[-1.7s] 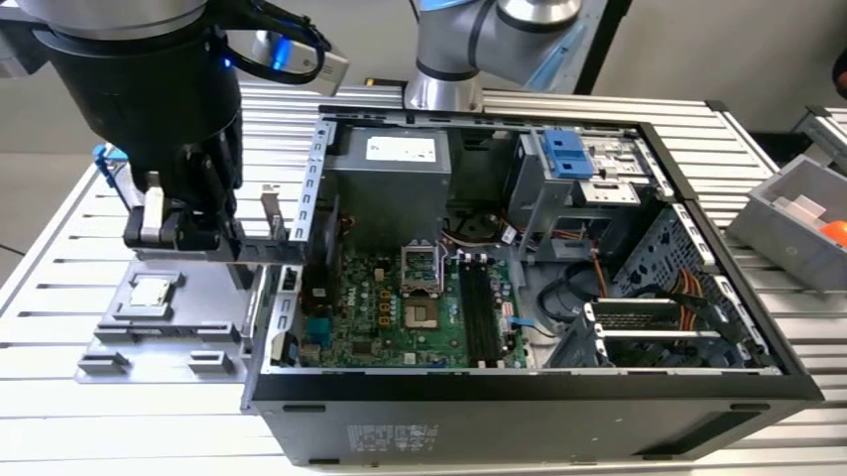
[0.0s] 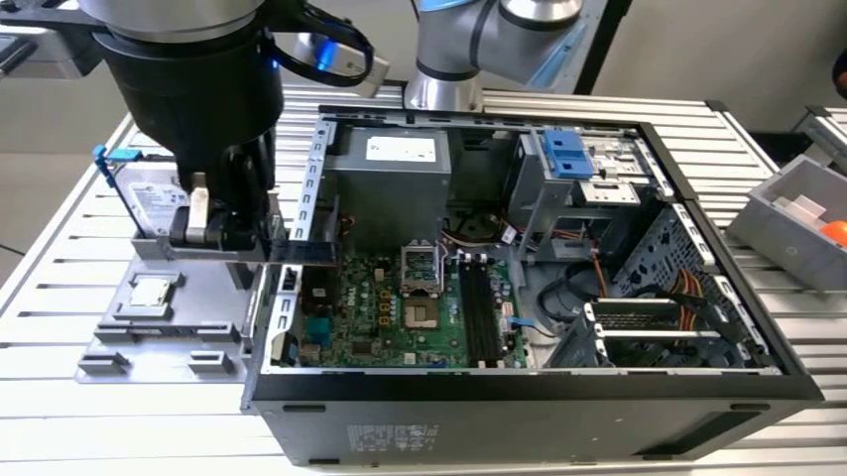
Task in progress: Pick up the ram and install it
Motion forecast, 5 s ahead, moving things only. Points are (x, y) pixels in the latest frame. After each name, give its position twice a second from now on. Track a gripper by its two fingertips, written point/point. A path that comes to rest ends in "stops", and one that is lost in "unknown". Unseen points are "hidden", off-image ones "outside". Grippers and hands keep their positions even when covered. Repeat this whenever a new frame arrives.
RAM stick: (253, 253) (263, 253) (273, 253) (283, 253) (293, 253) (304, 253) (314, 253) (322, 253) stops
gripper: (257, 253)/(257, 253) (268, 253)/(268, 253) (278, 253)/(278, 253) (287, 253)/(287, 253) (297, 253)/(297, 253) (309, 253)/(309, 253) (319, 253)/(319, 253) (327, 253)/(327, 253) stops

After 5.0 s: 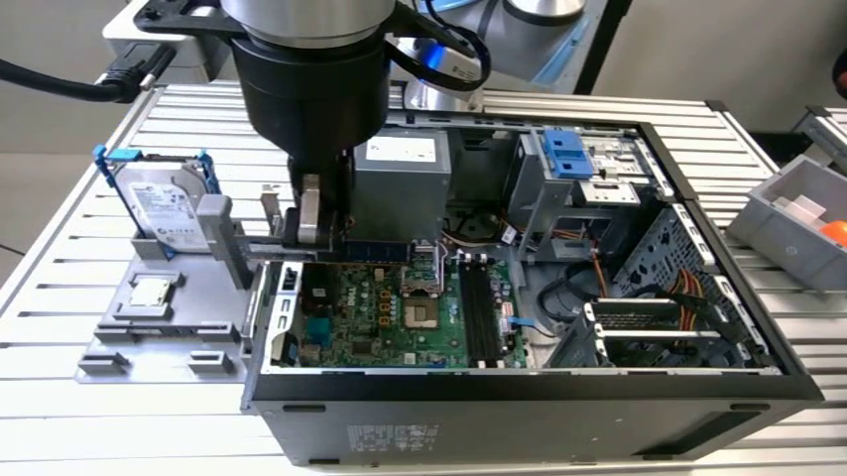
RAM stick: (328, 253) (329, 253) (329, 253) (329, 253) (330, 253) (330, 253) (334, 252) (339, 251) (347, 251) (355, 251) (364, 251)
gripper: (333, 253)/(333, 253) (333, 253)/(333, 253) (334, 253)/(334, 253) (334, 253)/(334, 253) (334, 253)/(334, 253) (334, 253)/(334, 253) (336, 253)/(336, 253) (343, 253)/(343, 253) (352, 253)/(352, 253) (360, 253)/(360, 253) (368, 253)/(368, 253)

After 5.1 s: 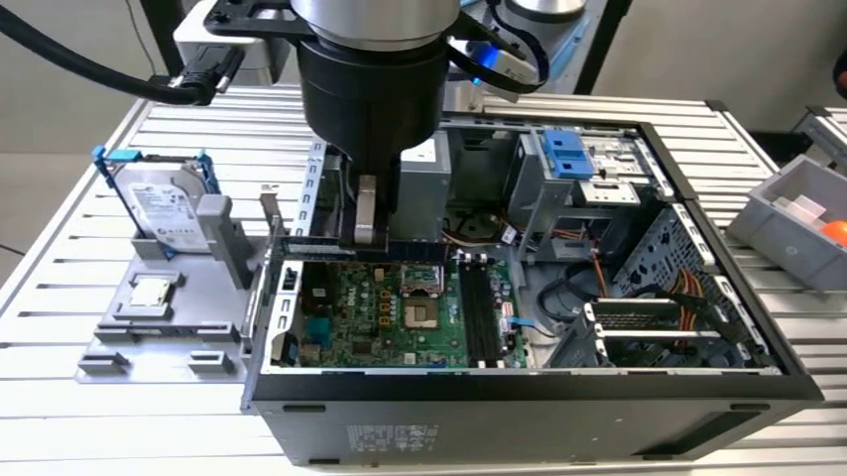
RAM stick: (365, 251) (378, 251) (387, 251) (394, 250) (405, 250) (416, 250) (422, 250) (428, 250) (434, 251) (439, 251) (444, 251)
gripper: (369, 253)/(369, 253) (377, 253)/(377, 253) (391, 253)/(391, 253) (399, 253)/(399, 253) (409, 253)/(409, 253) (419, 254)/(419, 254) (426, 254)/(426, 254) (432, 254)/(432, 254) (437, 254)/(437, 254) (443, 255)/(443, 255) (449, 255)/(449, 255)

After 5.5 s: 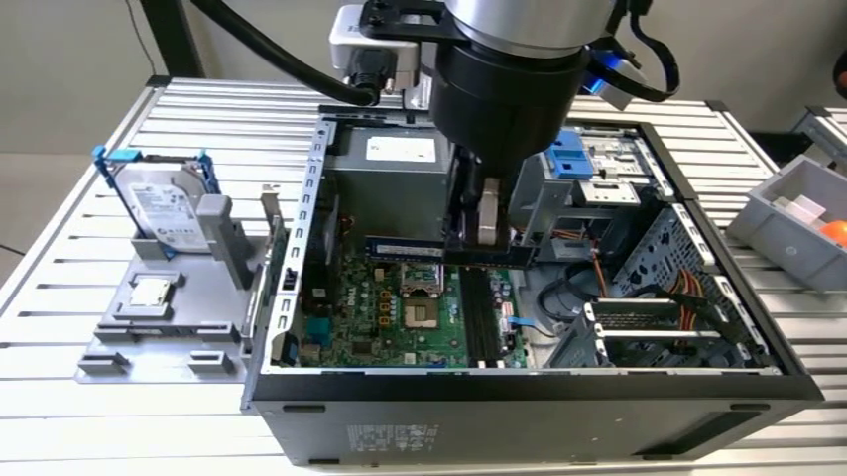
RAM stick: (450, 251) (456, 252) (462, 253) (468, 254) (475, 254) (482, 254) (490, 254) (499, 254) (508, 254) (516, 255) (525, 255)
gripper: (454, 256)/(454, 256) (460, 256)/(460, 256) (466, 256)/(466, 256) (472, 257)/(472, 257) (479, 257)/(479, 257) (486, 258)/(486, 258) (494, 258)/(494, 258) (502, 258)/(502, 258) (510, 259)/(510, 259) (519, 259)/(519, 259) (527, 259)/(527, 259)

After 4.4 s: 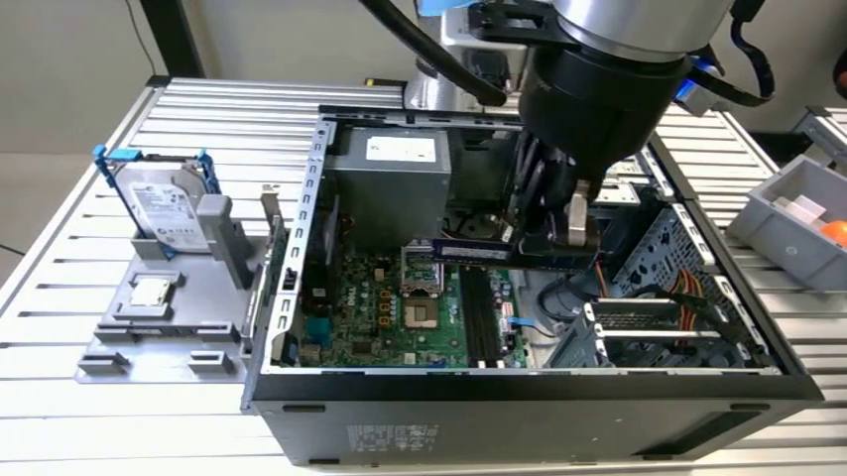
RAM stick: (515, 255) (523, 255) (531, 255) (539, 256) (547, 256) (554, 257) (560, 257) (562, 257) (562, 255) (560, 249) (559, 242)
gripper: (517, 259)/(517, 259) (526, 259)/(526, 259) (532, 259)/(532, 259) (540, 259)/(540, 259) (548, 259)/(548, 259) (556, 259)/(556, 259) (561, 259)/(561, 259) (562, 259)/(562, 259) (562, 258)/(562, 258) (560, 252)/(560, 252) (558, 245)/(558, 245)

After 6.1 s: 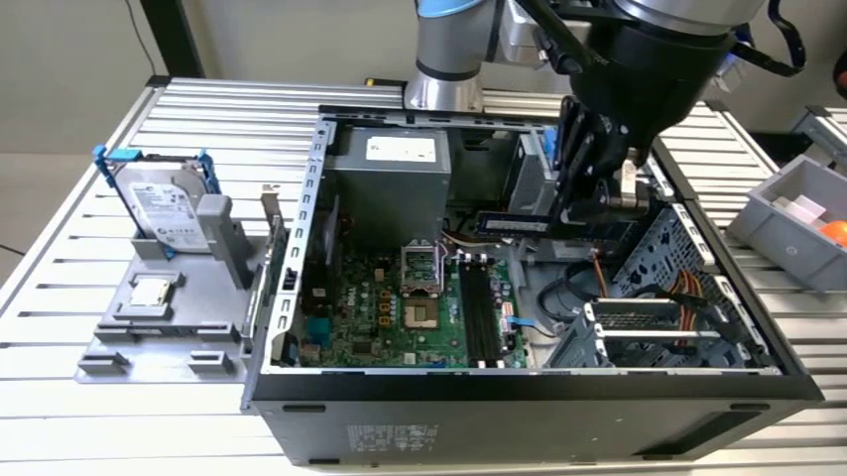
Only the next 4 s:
RAM stick: (555, 227) (553, 222) (552, 217) (551, 209) (551, 204) (552, 201) stops
gripper: (556, 231)/(556, 231) (555, 228)/(555, 228) (554, 220)/(554, 220) (552, 212)/(552, 212) (552, 207)/(552, 207) (553, 204)/(553, 204) (552, 201)/(552, 201) stops

